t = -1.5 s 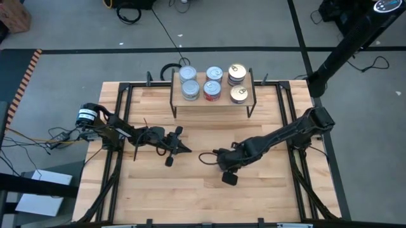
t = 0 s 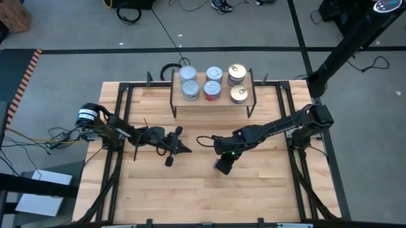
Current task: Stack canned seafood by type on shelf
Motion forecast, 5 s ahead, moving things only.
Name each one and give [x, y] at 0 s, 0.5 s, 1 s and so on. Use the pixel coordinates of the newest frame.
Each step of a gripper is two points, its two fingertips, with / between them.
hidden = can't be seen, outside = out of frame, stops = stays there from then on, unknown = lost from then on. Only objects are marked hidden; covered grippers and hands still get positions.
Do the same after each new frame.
gold-lidded purple can: hidden hidden hidden hidden hidden hidden [219, 125] [229, 109] [238, 96] [242, 90] [242, 90]
robot's right gripper: [224, 163]/[224, 162] [225, 162]/[229, 155] [223, 170]/[229, 160] [223, 171]/[228, 160] [225, 169]/[228, 161] [226, 154]/[229, 145] [220, 130]/[222, 121] [226, 110]/[227, 102] [239, 104]/[240, 97] [243, 97]/[244, 90] [242, 97]/[243, 89]

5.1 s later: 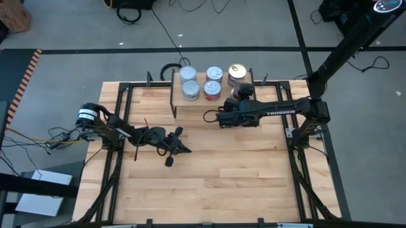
robot's left gripper: [191, 152]/[191, 152] [191, 152]/[191, 152] [191, 152]/[191, 152] [191, 152]/[191, 152] [192, 151]/[192, 152] [192, 150]/[192, 150] [192, 147]/[192, 147] [192, 144]/[192, 144] [187, 139]/[186, 139] [176, 133]/[176, 133] [172, 132]/[172, 132]
robot's right gripper: [242, 98]/[243, 89] [242, 102]/[243, 91] [241, 102]/[243, 91] [240, 104]/[241, 100] [234, 113]/[234, 113] [229, 120]/[229, 119] [234, 122]/[234, 122] [241, 123]/[241, 123] [247, 124]/[247, 124] stops

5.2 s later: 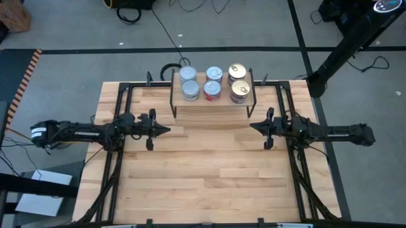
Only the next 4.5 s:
robot's left gripper: [171, 130]/[171, 130] [165, 126]/[165, 126] [158, 121]/[158, 121] [157, 116]/[157, 116] stops

